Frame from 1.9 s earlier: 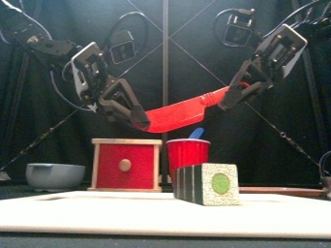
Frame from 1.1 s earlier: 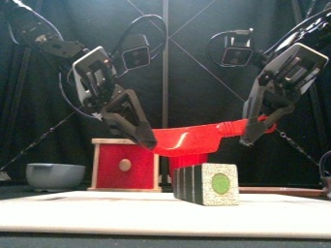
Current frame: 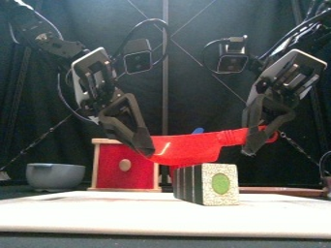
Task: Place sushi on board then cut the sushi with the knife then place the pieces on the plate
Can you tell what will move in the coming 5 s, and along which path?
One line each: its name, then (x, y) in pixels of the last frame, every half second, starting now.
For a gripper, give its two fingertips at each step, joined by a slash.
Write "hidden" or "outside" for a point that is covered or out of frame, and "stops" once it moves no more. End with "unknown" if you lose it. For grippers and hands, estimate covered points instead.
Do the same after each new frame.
red plastic knife: (203, 145) (203, 148) (204, 149) (205, 153) (208, 176) (206, 175) (209, 164) (212, 153) (214, 146) (215, 156) (217, 167)
left gripper: (151, 156)/(149, 153) (151, 157)/(149, 154) (151, 157)/(149, 154) (152, 163)/(149, 159) (152, 188)/(149, 185) (153, 184)/(151, 181) (154, 174)/(152, 171) (155, 164)/(153, 161) (156, 157)/(154, 154) (154, 168)/(152, 165) (153, 178)/(151, 175)
right gripper: (248, 155)/(244, 152) (249, 159)/(245, 156) (250, 161)/(246, 158) (252, 166)/(247, 162) (253, 186)/(249, 183) (249, 187)/(245, 184) (253, 175)/(249, 172) (258, 164)/(253, 160) (262, 157)/(257, 153) (264, 168)/(259, 165) (268, 182)/(262, 178)

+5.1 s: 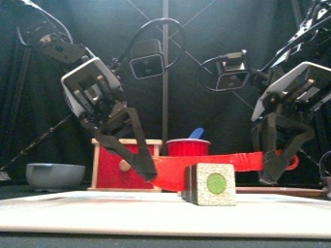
red plastic knife: (217, 169) (216, 163) (215, 158) (215, 150) (217, 137) (218, 141) (219, 147) (222, 161) (226, 170) (226, 176) (228, 175)
left gripper: (153, 180)/(151, 177) (153, 173)/(151, 170) (153, 167)/(151, 164) (153, 159)/(151, 156) (153, 146)/(151, 143) (153, 150)/(151, 146) (153, 156)/(151, 153) (154, 170)/(151, 167) (153, 177)/(151, 174) (149, 185)/(148, 181) (147, 183)/(146, 180)
right gripper: (268, 184)/(263, 181) (267, 179)/(261, 176) (265, 174)/(260, 171) (265, 167)/(260, 164) (271, 154)/(265, 150) (274, 156)/(268, 153) (276, 163)/(269, 160) (281, 180)/(274, 176) (288, 192)/(281, 188) (292, 198)/(284, 195) (296, 198)/(289, 195)

